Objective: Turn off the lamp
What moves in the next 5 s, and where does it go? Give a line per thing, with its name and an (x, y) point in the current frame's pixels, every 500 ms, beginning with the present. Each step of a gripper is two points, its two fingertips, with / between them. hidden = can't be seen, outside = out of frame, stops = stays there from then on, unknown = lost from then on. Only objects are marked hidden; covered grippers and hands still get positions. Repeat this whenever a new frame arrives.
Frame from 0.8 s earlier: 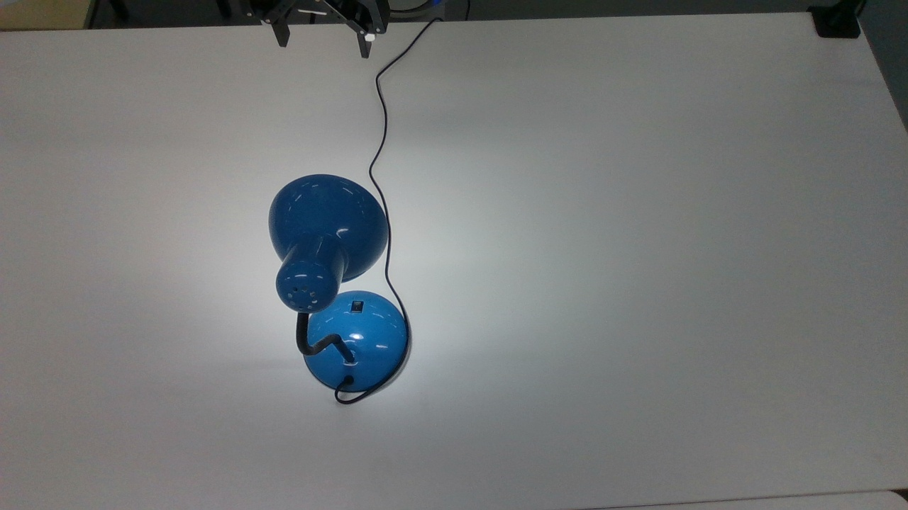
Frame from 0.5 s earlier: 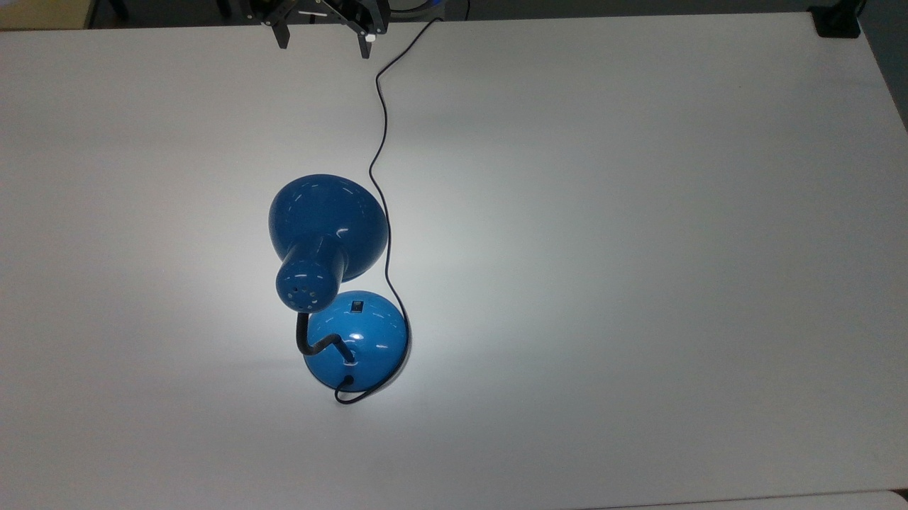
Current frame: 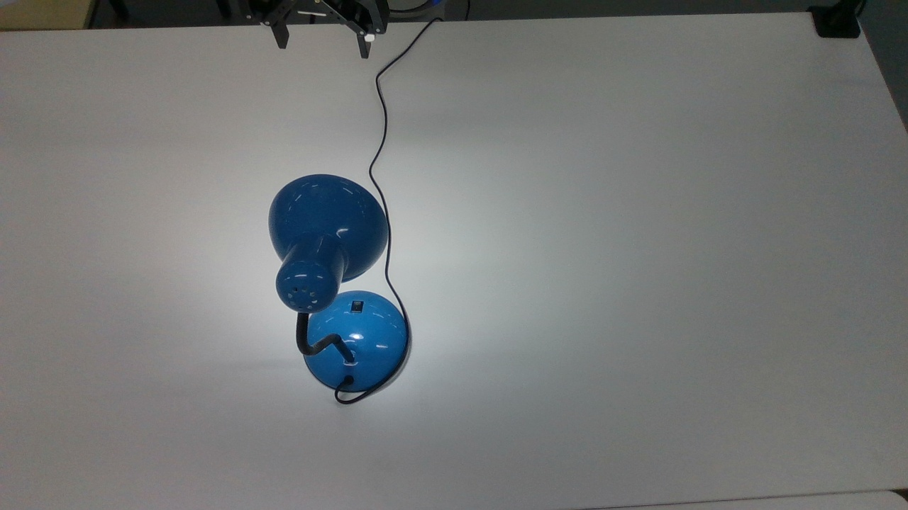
gripper: (289, 44)/(362, 53) (287, 56)/(357, 60) (309, 67)/(310, 67) (299, 133)/(300, 133) (321, 226)/(322, 226) (346, 275)/(346, 275) (366, 291)/(366, 291) (367, 299)/(368, 299) (361, 300)/(361, 300) (361, 301)/(361, 301) (363, 258)/(364, 258)

